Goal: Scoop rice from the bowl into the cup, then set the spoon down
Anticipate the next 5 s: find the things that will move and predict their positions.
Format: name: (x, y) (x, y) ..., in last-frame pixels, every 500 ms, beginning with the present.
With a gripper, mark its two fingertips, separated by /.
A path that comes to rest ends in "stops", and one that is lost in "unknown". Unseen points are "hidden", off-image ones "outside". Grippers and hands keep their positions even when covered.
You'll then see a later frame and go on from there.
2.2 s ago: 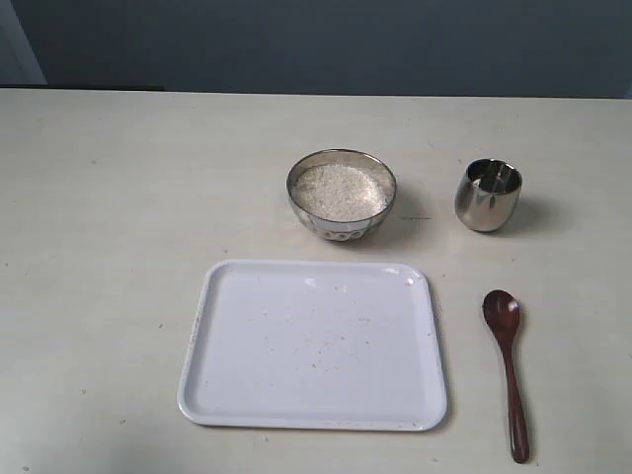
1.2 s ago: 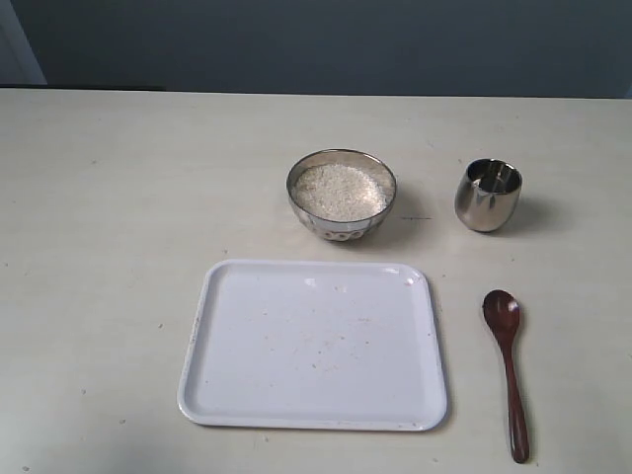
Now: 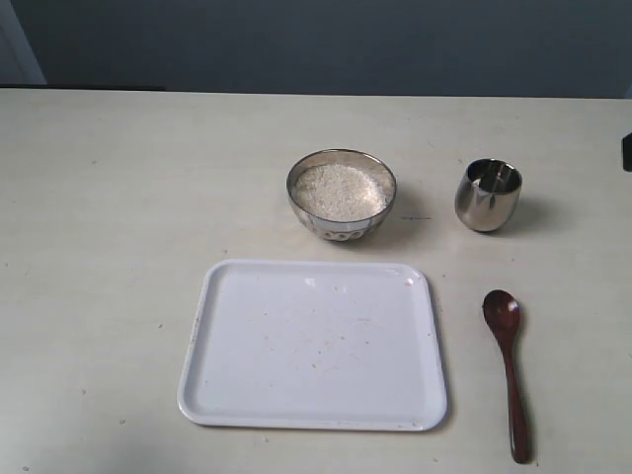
dark red wooden spoon: (509, 367) (509, 367) (509, 367) (509, 367) (509, 367) (509, 367) (510, 368) (512, 368) (509, 368) (510, 373) (509, 313)
robot's right gripper: outside (567, 304)/(567, 304) (513, 351)/(557, 353) (509, 385)/(544, 392) (497, 363)/(540, 372) (478, 384)/(520, 387) (491, 392)/(534, 395) (493, 404)/(535, 409) (488, 398)/(529, 403) (502, 403)/(518, 403) (529, 381)/(542, 372)

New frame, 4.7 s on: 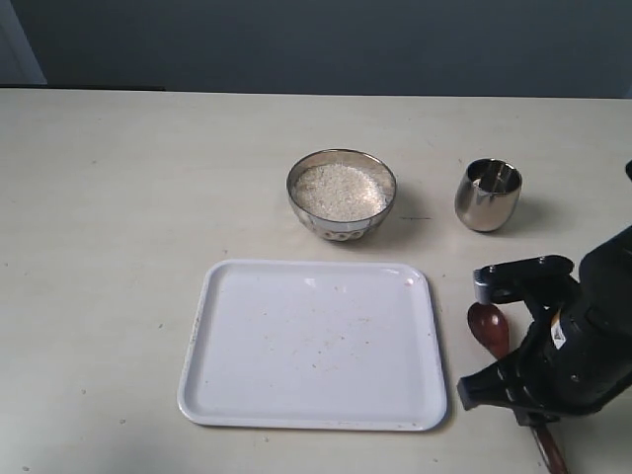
dark red wooden spoon: (515, 381) (506, 268) (464, 172) (393, 167) (389, 172) (381, 184) (376, 194) (373, 197) (376, 198) (386, 198) (397, 198)
robot's right gripper: (516, 416)/(532, 413) (530, 316)/(541, 304) (487, 197)/(496, 185) (417, 183)/(421, 170) (417, 182)/(420, 169) (398, 203)/(400, 190) (391, 211)/(392, 199) (390, 211)/(391, 198) (390, 212)/(392, 200) (393, 204)/(395, 191) (410, 214)/(414, 203)

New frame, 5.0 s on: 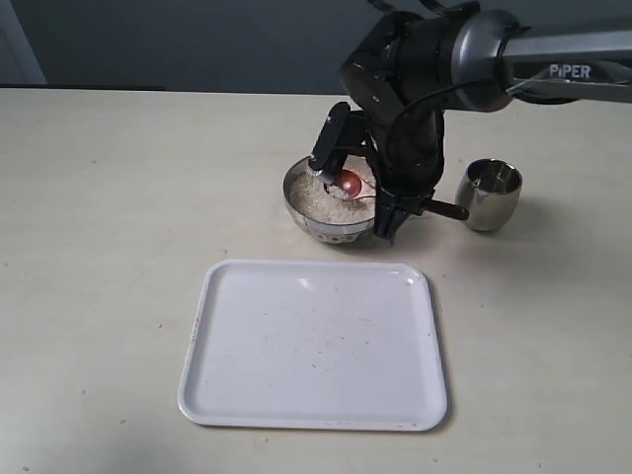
dark red wooden spoon: (397, 198) (433, 161) (497, 137) (550, 171) (555, 172) (563, 177) (563, 173) (563, 167) (566, 162) (570, 158) (568, 158)
robot's right gripper: (410, 214)/(414, 203) (423, 192)/(429, 181) (525, 152)/(535, 142) (563, 196)/(573, 187) (573, 195)/(583, 186) (586, 201)/(595, 191) (580, 195)/(588, 184) (579, 186)/(588, 174) (585, 183)/(594, 171) (592, 177)/(600, 165) (578, 174)/(586, 161)

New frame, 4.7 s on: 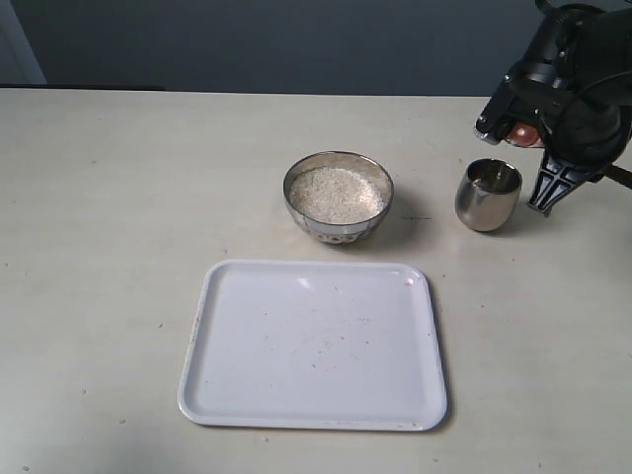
dark red wooden spoon: (572, 156) (565, 159) (559, 161) (567, 166) (565, 162) (546, 197) (460, 186) (346, 264) (330, 301) (317, 328) (310, 340)
robot's right gripper: (595, 175)/(604, 163) (575, 175)/(583, 161) (580, 178)/(587, 165) (601, 186)/(609, 172) (598, 184)/(606, 170) (569, 216)/(580, 204) (481, 221)/(492, 210) (366, 296)/(373, 286) (338, 356)/(345, 345) (339, 359)/(347, 349) (328, 373)/(358, 345)

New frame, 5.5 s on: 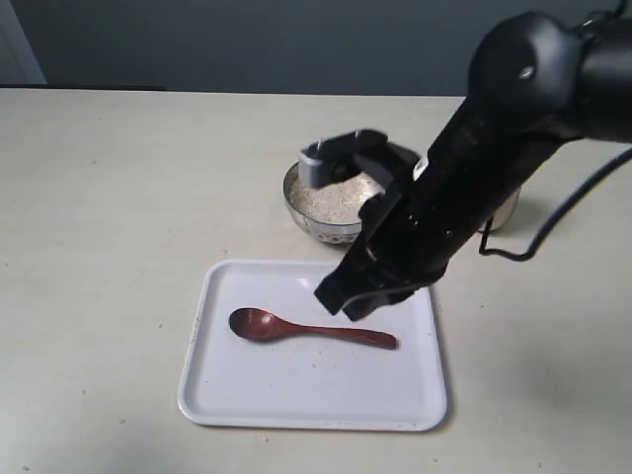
robot's right gripper: (344, 315)/(344, 315) (417, 161)/(417, 161) outside outside outside outside outside stops

